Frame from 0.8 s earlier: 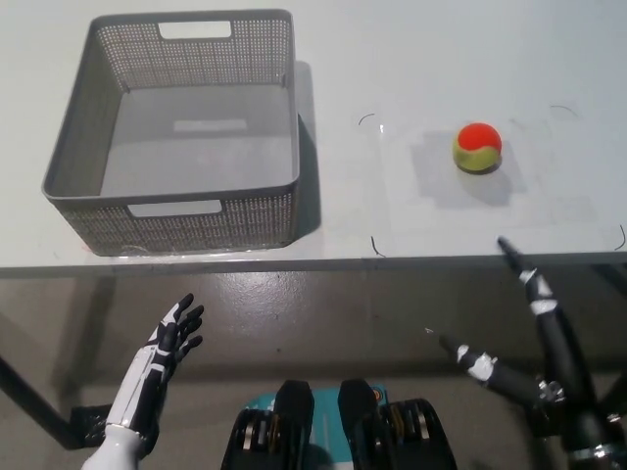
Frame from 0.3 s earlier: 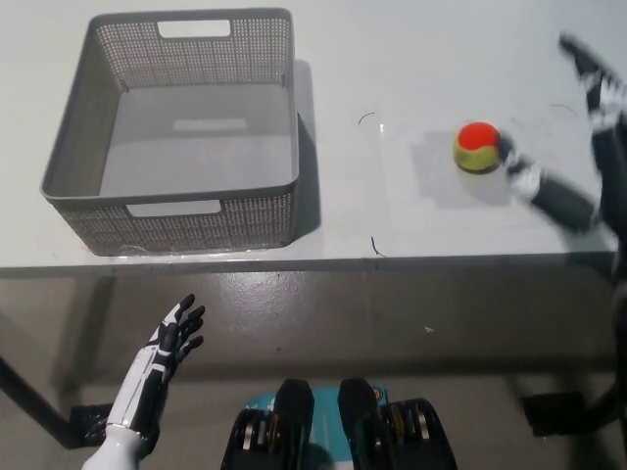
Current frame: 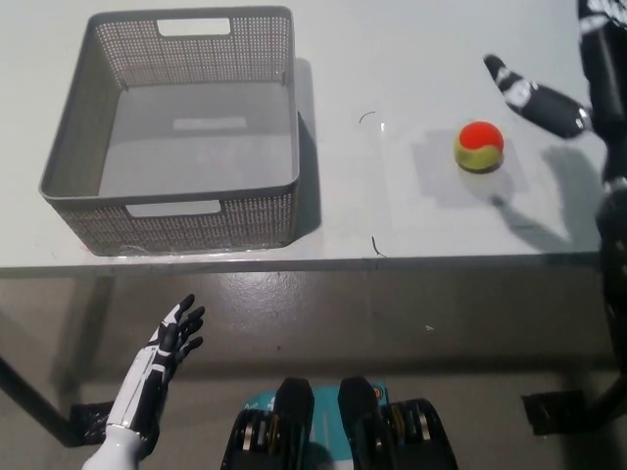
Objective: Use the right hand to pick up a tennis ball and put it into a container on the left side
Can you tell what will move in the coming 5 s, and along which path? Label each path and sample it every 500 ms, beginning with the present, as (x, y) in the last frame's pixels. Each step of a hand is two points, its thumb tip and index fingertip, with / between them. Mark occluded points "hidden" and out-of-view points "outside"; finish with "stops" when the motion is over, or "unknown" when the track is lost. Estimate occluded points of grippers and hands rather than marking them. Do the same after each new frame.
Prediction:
orange and yellow tennis ball: (479, 146) (480, 145) (480, 145) (481, 145) (480, 145) (480, 145) (480, 146) (480, 148) (482, 150) (495, 143) (490, 138)
left robot hand: (171, 325)/(192, 296) (171, 326)/(191, 297) (170, 326)/(191, 298) (167, 328)/(187, 298) (163, 328)/(183, 299) (161, 328)/(182, 298) (159, 328)/(181, 298) (159, 329)/(178, 298) (155, 327)/(170, 295) (138, 324)/(160, 292) (129, 320)/(155, 288)
right robot hand: (488, 59)/(555, 0) (453, 64)/(511, 0) (429, 57)/(475, 0) (444, 63)/(479, 16) (444, 109)/(479, 56) (438, 138)/(474, 86) (433, 153)/(467, 103) (433, 165)/(464, 116) (446, 167)/(474, 118) (471, 151)/(495, 117) (469, 127)/(510, 121)

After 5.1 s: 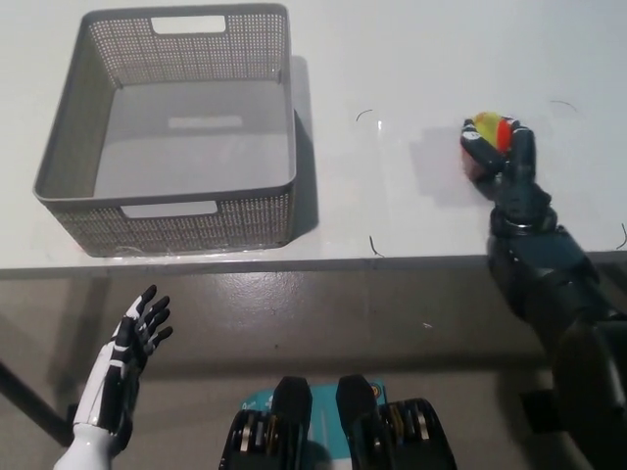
orange and yellow tennis ball: (488, 137) (437, 80) (320, 45) (234, 51) (214, 122) (253, 149) (267, 138) (268, 143) stops
left robot hand: (127, 319)/(154, 287) (124, 320)/(151, 289) (128, 321)/(155, 290) (132, 318)/(159, 286) (135, 311)/(163, 279) (139, 310)/(167, 278) (141, 310)/(168, 279) (143, 314)/(168, 286) (140, 319)/(166, 290) stops
right robot hand: (468, 122)/(512, 122) (431, 58)/(468, 80) (307, 23)/(349, 35) (210, 42)/(245, 24) (166, 108)/(189, 42) (187, 102)/(228, 19) (250, 0)/(307, 0) (344, 72)/(428, 0) (418, 230)/(491, 154) (459, 330)/(522, 251) (454, 338)/(511, 258)

